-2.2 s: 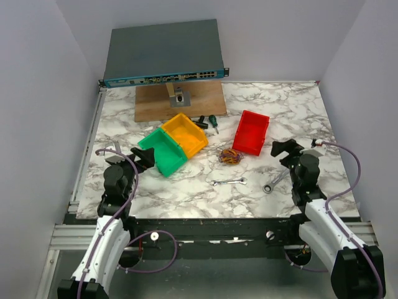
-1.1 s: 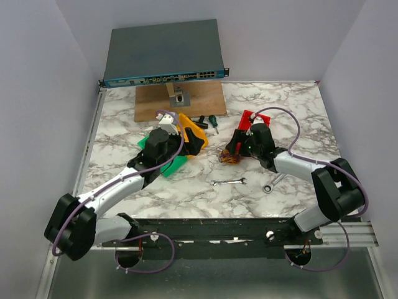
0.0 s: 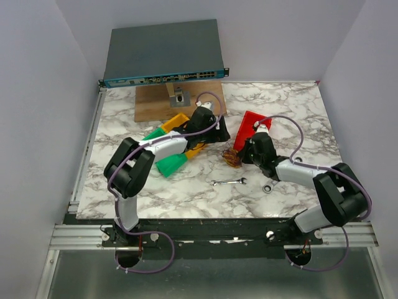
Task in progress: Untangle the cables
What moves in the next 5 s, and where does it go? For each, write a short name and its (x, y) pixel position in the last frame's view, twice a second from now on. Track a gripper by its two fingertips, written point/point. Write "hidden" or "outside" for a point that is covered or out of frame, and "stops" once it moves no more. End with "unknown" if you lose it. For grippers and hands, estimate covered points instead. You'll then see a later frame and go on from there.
red plastic bin: (252, 133) (261, 130) (254, 133) (254, 133) (257, 132) (260, 131) (257, 126) (250, 129) (248, 129) (249, 123) (251, 118)
yellow plastic bin: (185, 135) (169, 131) stops
green plastic bin: (163, 152) (162, 154) (157, 152) (149, 150) (147, 149) stops
multicoloured cable tangle: (232, 158) (243, 156) (234, 158) (235, 159) (240, 160) (245, 160) (245, 156) (230, 157) (227, 158) (223, 157) (216, 158)
thin yellow cable: (232, 158) (243, 156) (234, 158) (235, 159) (240, 160) (245, 160) (245, 156) (230, 157) (227, 158) (223, 157) (216, 158)
thin yellow cable: (232, 158) (243, 156) (234, 158) (235, 159) (240, 160) (245, 160) (245, 156) (230, 157) (227, 158) (223, 157) (216, 158)
robot's left gripper: (212, 138)/(229, 136) (191, 143)/(207, 140) (193, 149)/(211, 150) (170, 166)/(188, 162) (192, 160)/(209, 163) (223, 157)/(237, 159) (231, 157)/(232, 157) (215, 156)/(215, 156) (210, 156)/(224, 160) (223, 154)/(223, 154) (207, 160)/(208, 160)
robot's right gripper: (240, 153)/(240, 153) (259, 152)/(259, 152) (238, 153)/(238, 153) (247, 152)/(248, 153) (238, 147)/(252, 149) (247, 146)/(261, 153) (250, 137)/(262, 146) (234, 148)/(245, 149) (231, 150)/(245, 153) (231, 138)/(244, 147) (245, 133)/(259, 142)

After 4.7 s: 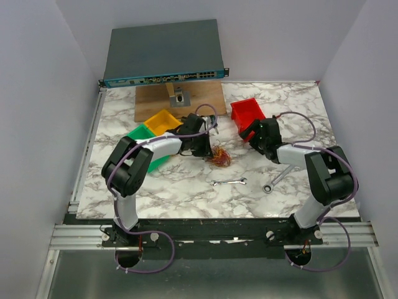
red plastic bin: (249, 119) (252, 117) (251, 117) (250, 118) (263, 117) stops
multicoloured cable tangle: (220, 156) (214, 160) (214, 160) (213, 160) (213, 159) (214, 159) (214, 159) (218, 156) (224, 151) (227, 151) (226, 155)
thin yellow cable: (220, 156) (214, 160) (214, 160) (213, 160) (213, 159) (214, 159) (214, 159) (217, 156) (223, 151) (229, 150) (230, 154)
thin yellow cable: (220, 156) (214, 160) (214, 160) (213, 160) (213, 159) (214, 159) (214, 159) (217, 156) (223, 151) (229, 150) (230, 154)
robot's left gripper: (213, 157)/(213, 157) (208, 160)/(208, 160) (211, 157)/(211, 158) (211, 156)/(211, 157) (211, 157)/(211, 157) (211, 156)/(212, 156) (212, 156)/(213, 156) (211, 157)/(211, 157) (186, 147)/(186, 147) (176, 146)/(177, 146) (176, 146)/(177, 146)
robot's right gripper: (241, 134)/(254, 144) (241, 134)/(255, 139) (226, 119)/(242, 120) (230, 116)/(243, 116) (252, 110)/(256, 112) (243, 107)/(256, 113) (220, 156)/(228, 155) (221, 159)/(221, 159) (264, 144)/(264, 144) (275, 148)/(275, 148) (258, 144)/(269, 149)

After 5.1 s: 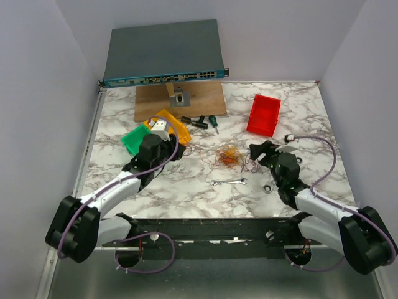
multicoloured cable tangle: (225, 156) (224, 161) (224, 162) (220, 158) (206, 159) (205, 160) (206, 162) (206, 163) (206, 163) (208, 161) (208, 160)
thin yellow cable: (230, 154) (229, 157) (230, 157) (254, 148) (264, 149) (237, 158) (232, 159) (233, 157) (235, 155) (236, 150) (240, 146)
thin yellow cable: (230, 154) (229, 157) (230, 157) (254, 148) (264, 149) (237, 158) (232, 159) (233, 157) (233, 157) (223, 151) (229, 147)
robot's left gripper: (180, 146)/(185, 146) (203, 146)/(215, 151) (220, 160)/(228, 164) (203, 156)/(203, 156) (190, 148)/(190, 148) (201, 151)/(210, 154) (219, 152)/(228, 158) (228, 158)/(236, 163) (222, 162)/(222, 162) (195, 149)/(196, 149) (175, 143)/(176, 143)
robot's right gripper: (252, 144)/(265, 148) (229, 150)/(240, 149) (232, 153)/(232, 153) (260, 144)/(260, 144) (269, 145)/(269, 145) (235, 150)/(239, 149) (237, 147)/(249, 148) (237, 153)/(237, 153) (245, 151)/(246, 151) (276, 147)/(276, 147) (282, 146)/(282, 146)

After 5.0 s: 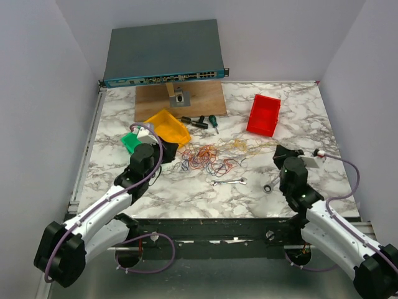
thin yellow cable: (240, 146) (233, 143) (226, 153) (223, 157) (220, 160) (216, 161) (213, 161) (213, 161) (209, 162) (202, 163) (200, 163)
thin yellow cable: (229, 147) (228, 148) (221, 157) (219, 160) (218, 161) (216, 161) (213, 161) (213, 161) (207, 159) (198, 157) (197, 157)
robot's left gripper: (175, 143)/(175, 143) (173, 143)/(183, 144) (193, 145)/(205, 152) (215, 151)/(221, 158) (222, 153)/(225, 158) (222, 152)/(222, 153) (220, 152)/(220, 152) (220, 153)/(220, 153) (213, 150)/(213, 150) (177, 142)/(177, 142) (183, 141)/(183, 141)
robot's right gripper: (282, 145)/(282, 145) (253, 115)/(253, 115) (230, 131)/(230, 131) (228, 133)/(228, 132) (225, 137)/(225, 137) (225, 147)/(235, 144) (232, 151)/(246, 150) (230, 146)/(243, 145) (249, 140)/(249, 140) (305, 154)/(305, 154) (281, 144)/(294, 153)

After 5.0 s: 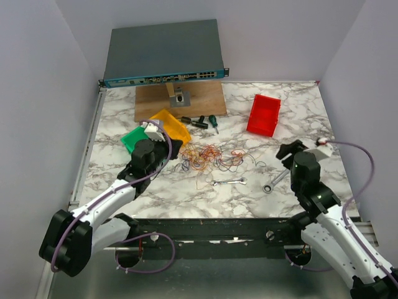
thin yellow cable: (200, 163) (205, 166) (208, 167) (232, 153) (297, 146) (294, 129) (264, 119) (261, 109) (265, 110) (264, 114) (263, 116)
thin yellow cable: (197, 157) (203, 161) (205, 163) (210, 160) stops
robot's left gripper: (182, 141)/(182, 141) (208, 152)/(208, 152) (210, 156)/(210, 156) (201, 146)/(201, 146) (175, 140)/(175, 140) (169, 142)/(169, 142) (176, 141)/(176, 141) (178, 141)/(178, 141) stops
robot's right gripper: (283, 144)/(295, 153) (227, 161)/(235, 153) (215, 167)/(218, 162) (247, 142)/(247, 142) (314, 142)/(314, 142) (317, 123)/(318, 123) (271, 101)/(271, 101) (272, 86)/(272, 86) (282, 91)/(283, 91) (272, 112)/(272, 112) (264, 101)/(277, 106)

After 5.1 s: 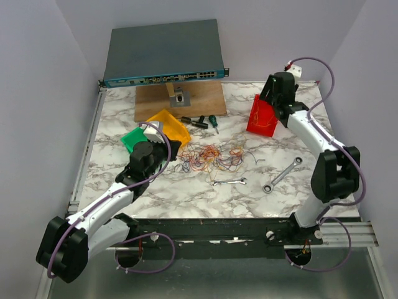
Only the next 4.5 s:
multicoloured cable tangle: (213, 159) (211, 159) (207, 158) (204, 158) (204, 158) (207, 158) (210, 158) stops
thin yellow cable: (208, 160) (207, 157) (203, 144) (201, 134) (194, 128) (199, 125) (251, 139) (255, 147) (245, 140) (244, 146)
robot's left gripper: (181, 142)/(181, 142) (190, 144)/(191, 144) (197, 127)/(197, 127) (196, 122)/(196, 122) (190, 117)/(191, 117) (141, 118)/(141, 118) (107, 116)/(107, 116) (158, 126)/(168, 125) (199, 132)/(209, 139) (232, 125)/(238, 131)
robot's right gripper: (264, 93)/(279, 98) (220, 150)/(233, 146) (216, 153)/(224, 141) (214, 160)/(220, 147) (207, 163)/(211, 158) (239, 136)/(239, 136) (278, 151)/(278, 151) (255, 135)/(255, 135) (242, 135)/(242, 135) (239, 138)/(239, 138)

